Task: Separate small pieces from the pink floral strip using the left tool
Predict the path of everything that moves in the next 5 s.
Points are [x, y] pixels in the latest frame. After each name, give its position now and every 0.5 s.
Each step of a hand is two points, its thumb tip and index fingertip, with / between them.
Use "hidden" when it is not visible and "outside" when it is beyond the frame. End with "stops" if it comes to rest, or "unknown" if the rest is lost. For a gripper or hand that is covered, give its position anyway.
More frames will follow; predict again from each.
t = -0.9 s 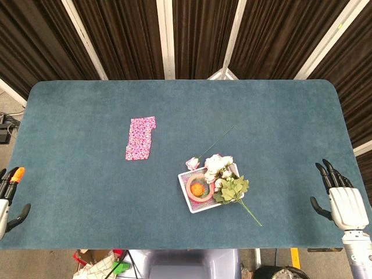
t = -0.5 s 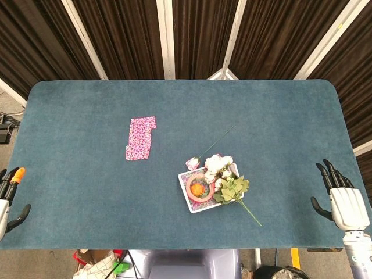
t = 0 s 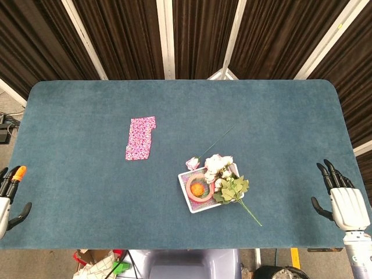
pink floral card: [137, 153] [137, 153] [137, 153] [137, 153] [137, 153] [138, 152] [138, 153] [135, 160] [132, 167] [129, 175] [128, 176]
left robot hand: [30, 203]/[24, 167] [36, 196]/[33, 160] [58, 172]/[70, 145] [89, 162]/[101, 140] [110, 162]/[122, 144] [122, 167]/[133, 150] [126, 169]/[137, 151] [121, 176]/[134, 158] [118, 183]/[131, 166] [115, 189]/[127, 174] [118, 179]/[131, 162]

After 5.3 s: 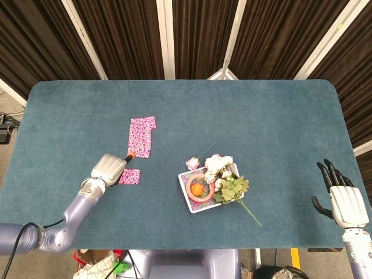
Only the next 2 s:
pink floral card: [139, 150] [139, 150] [138, 150] [128, 149] [108, 150]
left robot hand: [121, 171]/[134, 153] [126, 165]/[135, 149] [128, 167]/[137, 151] [119, 168]/[126, 151] [101, 169]/[107, 151]

